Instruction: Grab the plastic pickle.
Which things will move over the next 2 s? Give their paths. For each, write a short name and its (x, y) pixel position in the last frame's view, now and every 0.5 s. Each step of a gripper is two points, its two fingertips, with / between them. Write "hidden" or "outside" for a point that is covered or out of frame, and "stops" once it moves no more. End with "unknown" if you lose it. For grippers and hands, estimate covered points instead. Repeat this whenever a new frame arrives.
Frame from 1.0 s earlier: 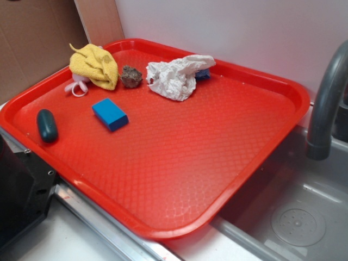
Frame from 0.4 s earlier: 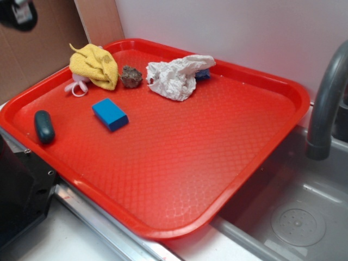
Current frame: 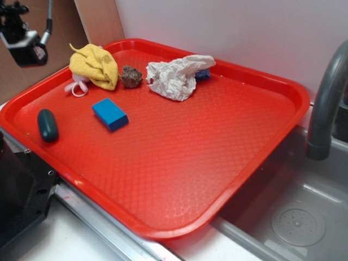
dark green plastic pickle: (48, 126) (47, 126) (53, 125) (61, 114) (72, 47)
black robot gripper: (0, 73)/(29, 64) (16, 104)/(60, 95) (36, 122)/(74, 117) (47, 115)/(75, 117) (61, 44)/(83, 55)

